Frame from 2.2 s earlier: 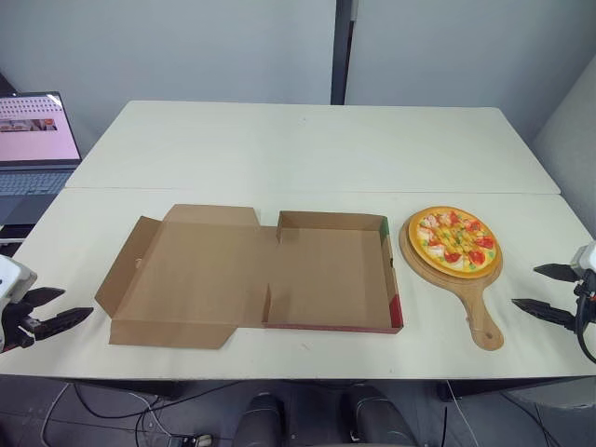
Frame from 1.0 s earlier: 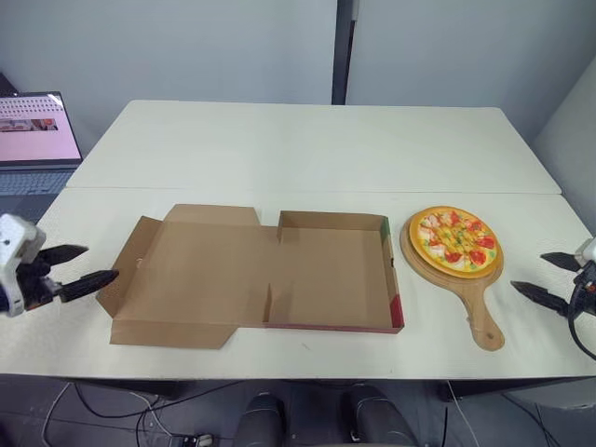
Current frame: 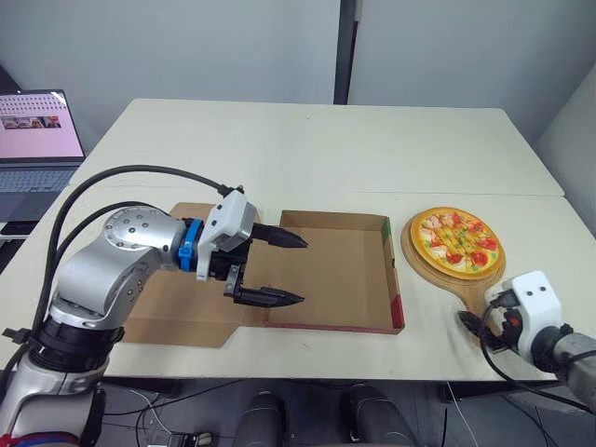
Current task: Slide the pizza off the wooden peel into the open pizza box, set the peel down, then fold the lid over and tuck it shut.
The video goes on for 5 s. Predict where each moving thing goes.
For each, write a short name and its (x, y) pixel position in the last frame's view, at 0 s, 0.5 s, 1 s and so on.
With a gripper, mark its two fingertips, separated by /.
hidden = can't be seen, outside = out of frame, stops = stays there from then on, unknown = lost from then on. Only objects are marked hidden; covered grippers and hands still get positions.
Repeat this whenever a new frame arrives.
pizza: (453, 241) (455, 237) (455, 215) (437, 182) (370, 209) (359, 227) (329, 272) (329, 276) (328, 280) stops
wooden pizza peel: (455, 263) (457, 260) (458, 237) (443, 199) (381, 222) (383, 220) (394, 216) (439, 235) (484, 254) (494, 263) (494, 264)
left gripper: (308, 245)/(304, 299) (302, 240)/(300, 293) (282, 231)/(285, 281) (247, 220)/(257, 266) (237, 221)/(248, 267) (240, 222)/(251, 268) (248, 221)/(258, 268) (283, 220)/(290, 270) (318, 218)/(322, 271) (325, 221)/(327, 275) (272, 215)/(286, 257)
right gripper: (484, 300)/(458, 313) (477, 295)/(463, 303) (482, 273)/(472, 279) (488, 233)/(474, 245) (442, 234)/(432, 252) (441, 227)/(434, 246) (450, 227)/(442, 244) (482, 258)/(474, 270) (513, 289)/(505, 296) (543, 290)/(517, 299) (490, 238)/(460, 266)

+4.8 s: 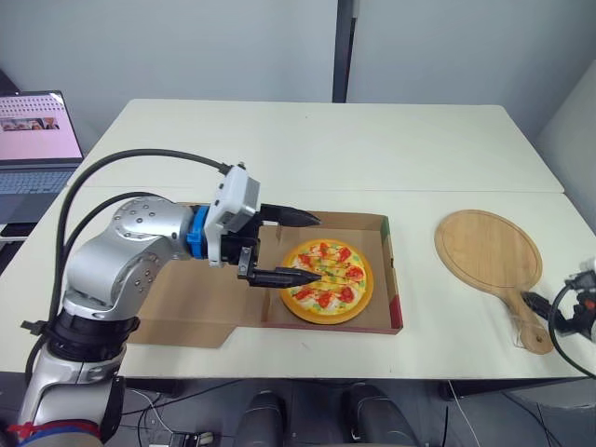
cardboard pizza box: (252, 275) (252, 275) (252, 275) (252, 275) (252, 275) (252, 275) (250, 274) (252, 276) (254, 276) (256, 272) (265, 249)
left gripper: (321, 222)/(322, 277) (219, 222)/(241, 249) (165, 291)/(163, 309) (146, 307)/(146, 336) (134, 309)/(137, 342) (126, 309)/(128, 324) (128, 313)/(130, 320) (128, 312)/(129, 320) (129, 316)/(130, 323) (133, 315)/(135, 320) (154, 264)/(154, 269)
right gripper: (562, 282)/(521, 293) (418, 201)/(400, 244) (360, 208)/(358, 257) (358, 211)/(357, 260) (354, 213)/(355, 263) (350, 214)/(353, 265) (349, 214)/(352, 265) (349, 214)/(352, 265) (350, 214)/(352, 265) (353, 216)/(355, 263) (371, 219)/(373, 248)

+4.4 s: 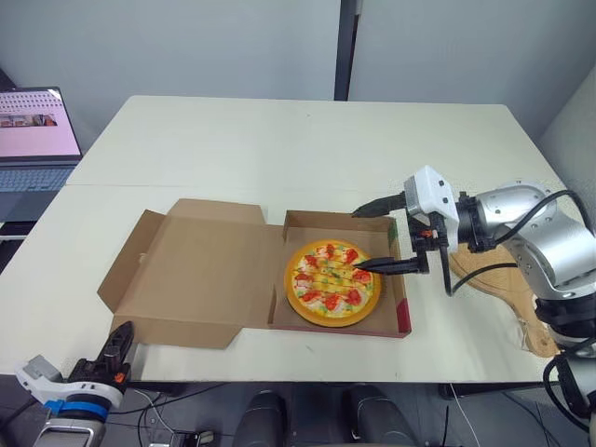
pizza: (332, 282) (329, 277) (325, 272) (306, 269) (277, 266) (277, 266) (279, 266) (284, 263) (298, 258) (319, 251) (323, 250)
cardboard pizza box: (255, 275) (263, 252) (272, 230) (274, 220) (270, 219) (271, 218) (273, 216) (282, 213) (304, 208) (333, 202) (340, 201)
left gripper: (130, 321)/(132, 327) (151, 271)/(151, 275) (171, 220)/(170, 224) (183, 181)/(181, 185) (183, 156)/(181, 160) (183, 155)/(181, 158) (185, 153)/(183, 156) (196, 148)/(194, 152) (229, 136)/(227, 140) (273, 122)/(272, 126) (282, 120)/(281, 124)
right gripper: (351, 215)/(353, 265) (369, 219)/(371, 250) (387, 223)/(388, 234) (385, 245)/(387, 248) (366, 263)/(365, 268) (356, 196)/(344, 209) (349, 141)/(329, 160) (351, 140)/(342, 149) (373, 143)/(370, 146) (408, 146)/(406, 149) (417, 146)/(414, 149)

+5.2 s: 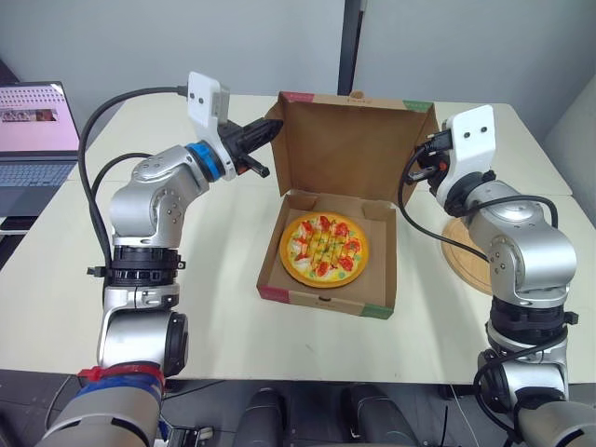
pizza: (323, 250) (323, 250) (322, 252) (318, 257) (315, 260) (313, 260) (311, 260) (310, 260) (311, 257) (316, 260) (316, 260)
cardboard pizza box: (340, 201) (340, 202) (338, 205) (334, 215) (331, 224) (328, 240) (325, 253) (322, 262) stops
left gripper: (283, 120)/(282, 124) (282, 121)/(281, 124) (280, 125)/(279, 129) (273, 140)/(273, 144) (268, 151)/(268, 156) (257, 177)/(258, 181) (253, 198)/(255, 202) (251, 214)/(253, 219) stops
right gripper: (418, 146)/(415, 149) (420, 149)/(416, 152) (418, 156)/(414, 159) (411, 172)/(407, 175) (407, 184)/(403, 186) (399, 207)/(394, 212) (396, 232)/(388, 240) (394, 251)/(379, 267) (399, 253)/(363, 291) (427, 247)/(396, 276) (436, 198)/(423, 209)

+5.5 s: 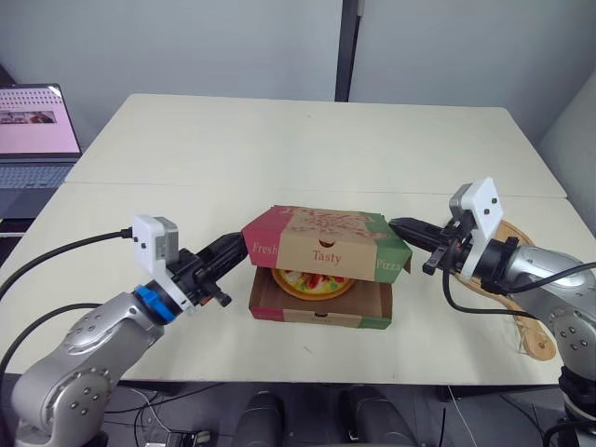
left gripper: (245, 232)/(252, 239) (185, 232)/(207, 248) (297, 223)/(299, 239) (304, 240)/(305, 244) (308, 244)/(309, 248) (309, 250)/(310, 254) (307, 258)/(308, 262) (307, 266)/(308, 270) (307, 272)/(308, 276) stops
right gripper: (390, 220)/(388, 223) (384, 227)/(382, 232) (379, 237)/(378, 241) (413, 266)/(413, 270) (393, 264)/(393, 271) (407, 263)/(402, 276) (417, 262)/(407, 283) (394, 265)/(381, 295) (382, 270)/(368, 304) (409, 272)/(397, 297) (395, 262)/(385, 296)

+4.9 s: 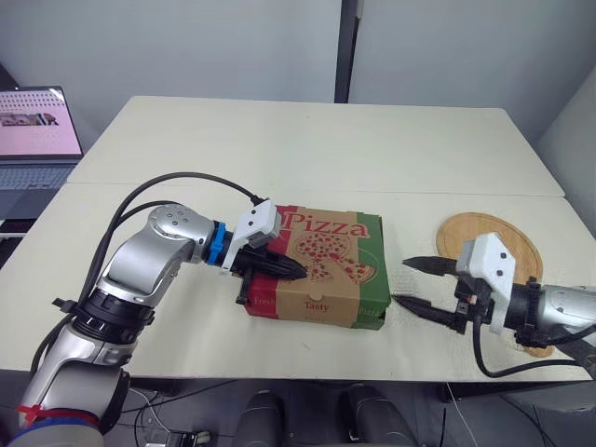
left gripper: (306, 271)/(306, 275) (308, 270)/(308, 274) (303, 274)/(303, 278) (299, 276)/(299, 280) (300, 272)/(300, 276) (301, 271)/(301, 274) (292, 266)/(292, 270) (258, 241)/(257, 245) (261, 258)/(260, 262) (264, 276)/(263, 279) (266, 286)/(265, 290)
right gripper: (401, 262)/(391, 295) (369, 262)/(359, 301) (359, 268)/(349, 309) (410, 261)/(393, 293) (392, 288)/(388, 299) (382, 297)/(382, 301) (386, 275)/(386, 277) (360, 298)/(360, 301) (358, 301)/(358, 304) (355, 304)/(355, 308) (354, 306)/(354, 310)

